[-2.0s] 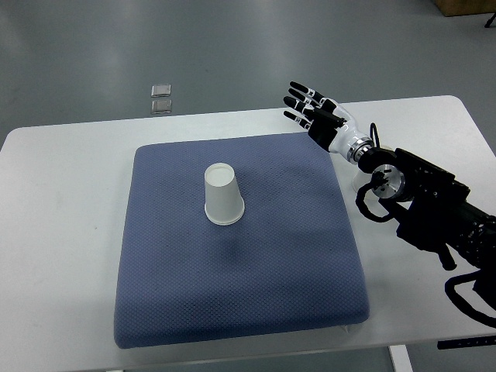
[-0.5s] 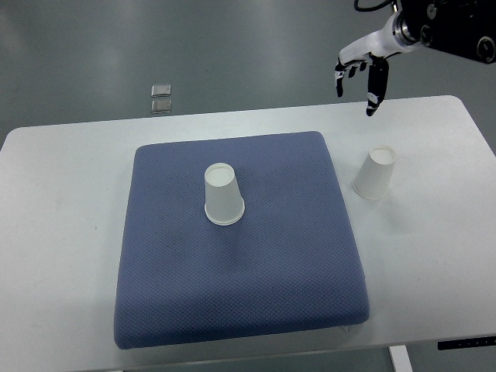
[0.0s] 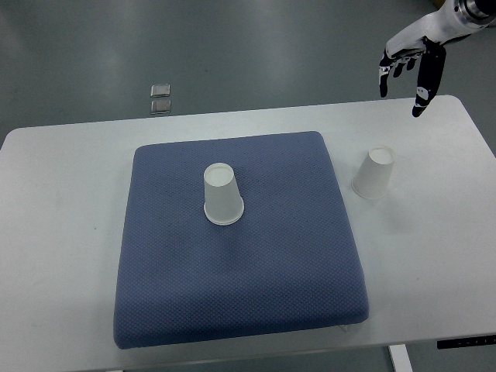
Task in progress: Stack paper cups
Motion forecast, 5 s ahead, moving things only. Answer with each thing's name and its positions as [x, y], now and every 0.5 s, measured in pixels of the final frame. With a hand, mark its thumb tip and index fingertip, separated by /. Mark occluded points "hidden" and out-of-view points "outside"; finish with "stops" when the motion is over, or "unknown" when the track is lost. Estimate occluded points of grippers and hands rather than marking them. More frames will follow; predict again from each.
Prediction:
white paper cup: [374, 174] [374, 174] [375, 174] [376, 174] [377, 174] [379, 176] [382, 177] [382, 170] [372, 135] [348, 91] [282, 99]
black and white robot hand: [415, 116]/[383, 96] [391, 141]/[368, 119] [389, 156]/[369, 134] [387, 170]/[369, 148] [386, 178]/[370, 155] [387, 181]/[370, 159] [390, 181]/[374, 160] [390, 173]/[373, 153] [383, 138]/[363, 118] [361, 93]/[334, 74] [294, 101]/[263, 83]

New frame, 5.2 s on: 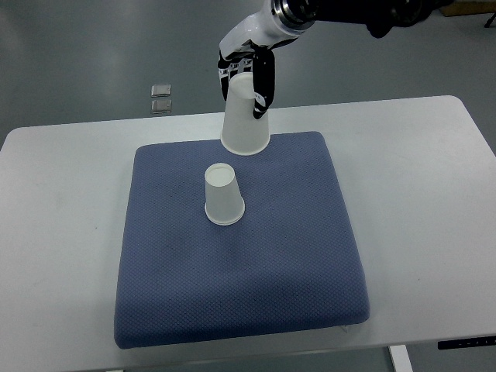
white paper cup: [246, 115] [231, 121] [222, 137] [219, 148] [221, 156] [223, 163] [224, 170] [223, 181] [223, 191] stops
black and white robot hand: [257, 118]/[226, 99] [243, 123]/[214, 104] [234, 139]/[206, 119] [231, 150]/[204, 130] [232, 158]/[207, 138] [235, 166]/[210, 145] [237, 171]/[213, 149] [235, 171]/[210, 148] [211, 144]/[188, 117] [205, 73]/[197, 49] [258, 34]/[264, 18]

